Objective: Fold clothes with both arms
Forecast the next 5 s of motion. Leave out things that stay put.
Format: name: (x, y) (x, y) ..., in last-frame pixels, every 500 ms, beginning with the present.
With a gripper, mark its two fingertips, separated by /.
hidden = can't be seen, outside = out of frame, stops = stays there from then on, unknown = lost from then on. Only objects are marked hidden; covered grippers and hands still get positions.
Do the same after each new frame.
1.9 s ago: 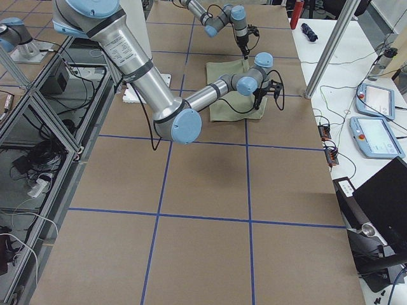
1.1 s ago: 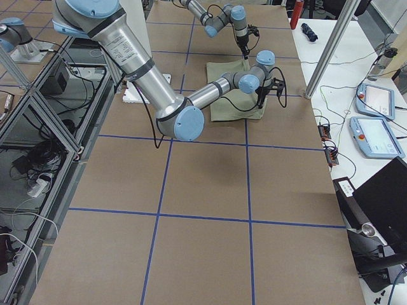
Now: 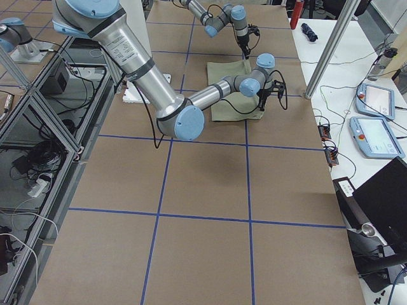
olive green shirt: (237, 91) (237, 91) (237, 91) (236, 91) (236, 91) (236, 91) (234, 93) (232, 96) (229, 100) (216, 106) (203, 113)
robot's left gripper: (246, 58)/(247, 59) (245, 56)/(248, 60) (245, 53)/(250, 60) (245, 52)/(250, 58) stops
robot's right gripper: (262, 108)/(262, 109) (262, 102)/(259, 112) (247, 101)/(244, 113) (224, 109)/(221, 121) (218, 112)/(216, 122) (216, 117)/(215, 120) (215, 119)/(215, 119) (212, 121)/(212, 121) (199, 126)/(199, 126) (168, 129)/(168, 129) (147, 125)/(146, 128)

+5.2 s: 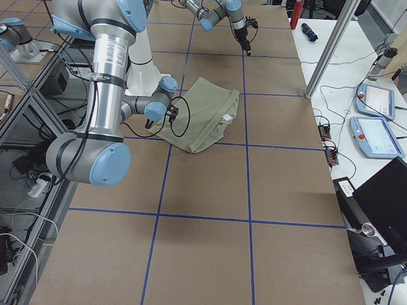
olive green shirt: (198, 116) (198, 116) (198, 116) (198, 116) (198, 116) (198, 116) (200, 114) (203, 111) (215, 105) (227, 99) (236, 95)
robot's left gripper: (244, 51)/(248, 56) (230, 59)/(235, 65) (210, 70)/(215, 76) (202, 74)/(208, 79) (198, 77)/(202, 82) (198, 80)/(201, 83) (201, 80)/(201, 80) (216, 74)/(217, 74) (236, 67)/(236, 67) (256, 69)/(256, 69) (268, 74)/(269, 75)
robot's right gripper: (150, 122)/(147, 127) (183, 104)/(176, 117) (209, 93)/(202, 108) (215, 93)/(208, 107) stops

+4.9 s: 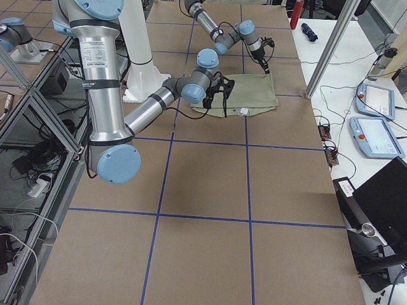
robot's left gripper: (267, 73)/(267, 74) (271, 75)/(272, 76) (272, 66)/(276, 71) (260, 56)/(262, 61) (244, 43)/(245, 47) (239, 41)/(239, 45) (237, 42)/(237, 46) stops
robot's right gripper: (216, 93)/(209, 107) (216, 93)/(209, 107) (217, 94)/(211, 108) (217, 97)/(214, 110) (214, 92)/(213, 102) (204, 96)/(206, 105) (200, 98)/(202, 107) (199, 101)/(200, 109) (198, 102)/(200, 110) (198, 106)/(199, 115) (196, 113)/(198, 122)

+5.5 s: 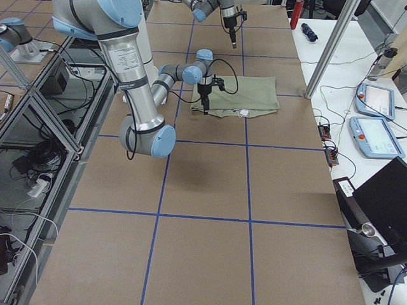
robot's right gripper: (203, 105)/(206, 114) (212, 97)/(215, 106) (214, 100)/(217, 108) (214, 103)/(217, 111) (213, 106)/(216, 114) (213, 112)/(217, 120) (216, 111)/(219, 119) (225, 101)/(229, 109) (236, 102)/(241, 111) (239, 107)/(244, 115) (243, 109)/(249, 118)

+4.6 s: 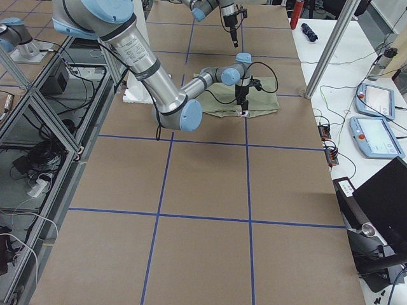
robot's left gripper: (236, 44)/(236, 48) (236, 44)/(236, 48) (237, 44)/(236, 48) (237, 44)/(237, 48) (238, 43)/(238, 47) (238, 43)/(238, 47) (238, 43)/(238, 47) (233, 47)/(233, 51) (214, 60)/(217, 63) (199, 68)/(203, 72) (196, 72)/(201, 77)
robot's right gripper: (239, 107)/(244, 115) (244, 111)/(250, 119) (250, 113)/(256, 121) (258, 106)/(263, 115) (260, 107)/(266, 115) (263, 111)/(269, 120) (269, 116)/(274, 125) (260, 108)/(266, 119) (236, 99)/(239, 110) (224, 92)/(225, 104) (221, 92)/(223, 105)

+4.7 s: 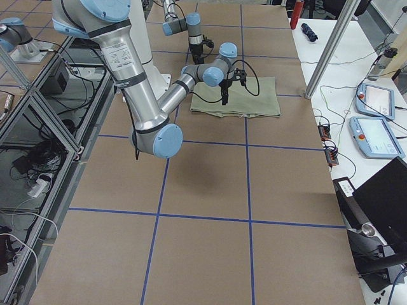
robot's left gripper: (197, 70)/(201, 75) (196, 72)/(200, 77) (196, 74)/(199, 78) (195, 75)/(198, 78) (195, 75)/(198, 78) (196, 76)/(197, 78) (196, 77)/(196, 77) (193, 74)/(193, 74) stops
robot's right gripper: (222, 92)/(223, 104) (221, 93)/(223, 105) (221, 93)/(223, 105) (221, 93)/(223, 105) (221, 93)/(223, 105) (221, 94)/(222, 106) (221, 94)/(222, 106) (211, 93)/(208, 104) (196, 99)/(190, 109) (191, 102)/(183, 111) (193, 101)/(186, 110)

